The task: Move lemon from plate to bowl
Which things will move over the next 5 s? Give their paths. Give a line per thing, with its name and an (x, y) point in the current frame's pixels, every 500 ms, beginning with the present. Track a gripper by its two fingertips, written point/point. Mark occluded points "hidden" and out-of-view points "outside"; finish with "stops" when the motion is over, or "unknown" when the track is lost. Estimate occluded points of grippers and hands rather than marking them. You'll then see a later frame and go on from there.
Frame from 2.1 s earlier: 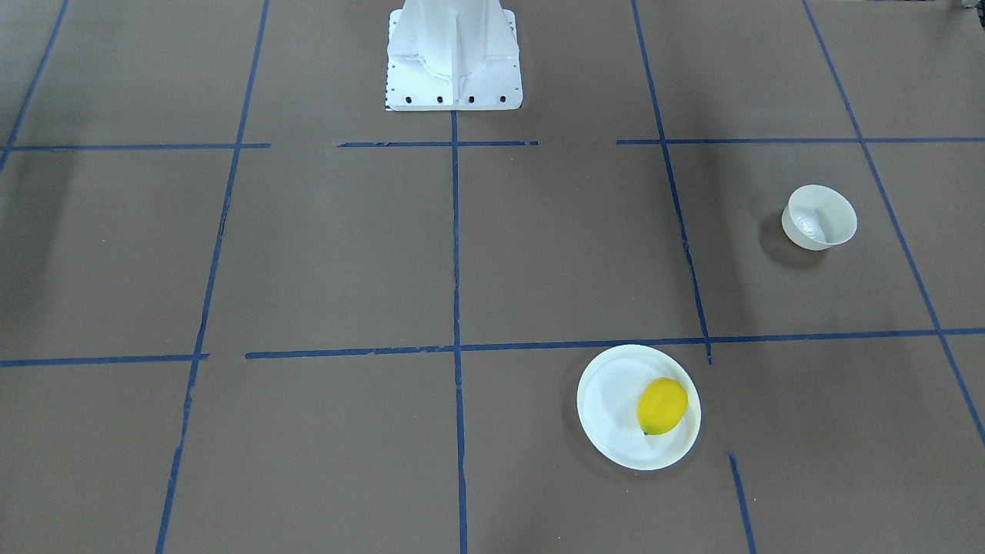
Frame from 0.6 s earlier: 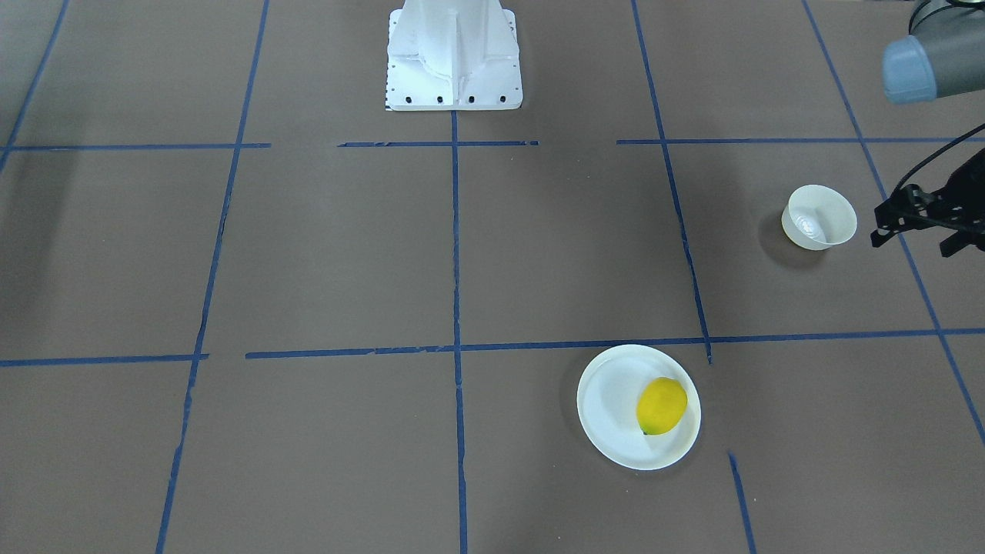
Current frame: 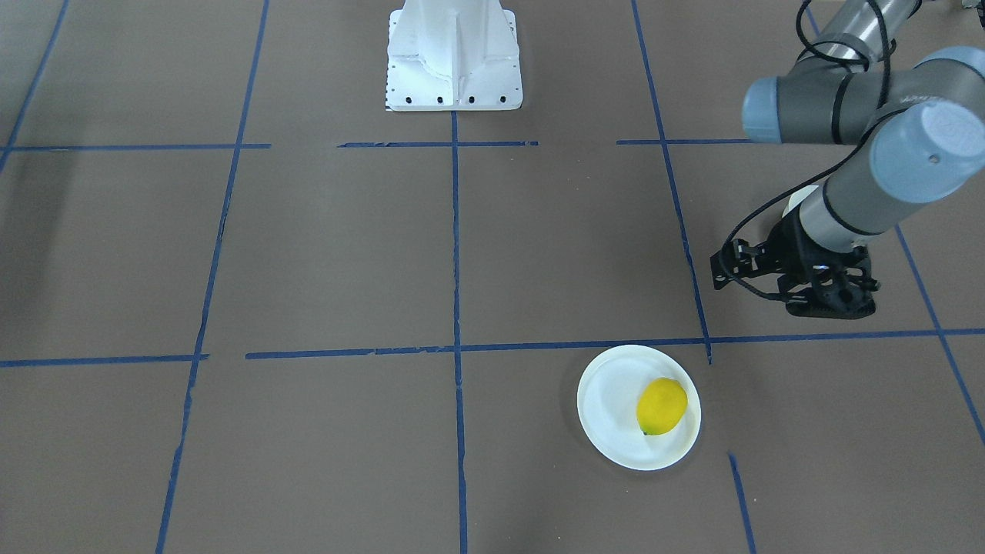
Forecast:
yellow lemon: (662, 406) (662, 406) (662, 406) (662, 406) (661, 407) (660, 408) (659, 409) (678, 416) (748, 341) (821, 248) (831, 230)
robot's left gripper: (777, 287)/(717, 283) (714, 345)/(654, 338) (685, 393)/(626, 384) (687, 407)/(629, 398) (691, 409)/(633, 400) (689, 410)/(632, 400) (682, 409)/(629, 399) (707, 412)/(662, 405) (778, 321)/(733, 318) (842, 237)/(803, 238) (858, 218)/(824, 221)

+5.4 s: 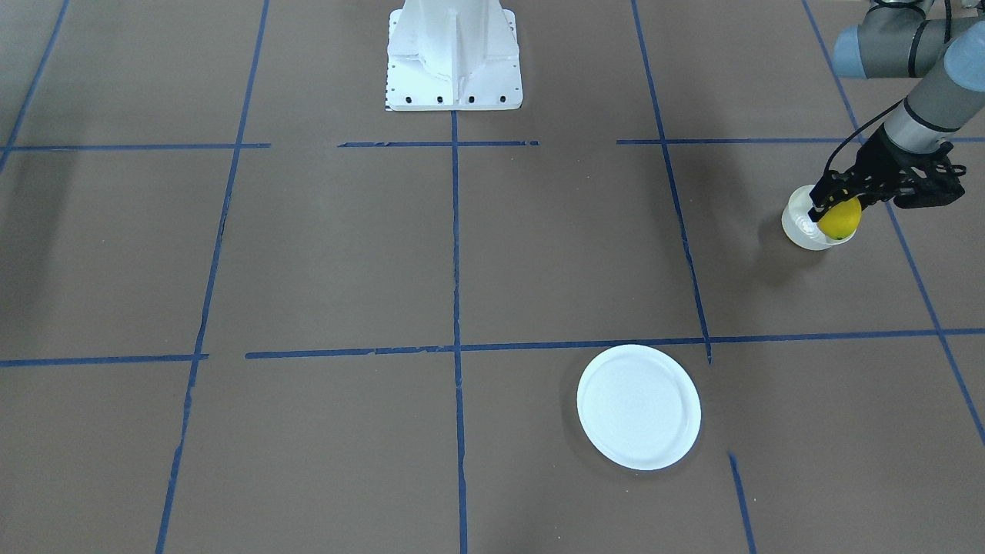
robot's left gripper: (846, 216)/(812, 219) (843, 212)/(809, 215) (851, 208)/(805, 212) (851, 200)/(804, 199) (921, 202)/(863, 198) outside/(959, 190) outside outside stops

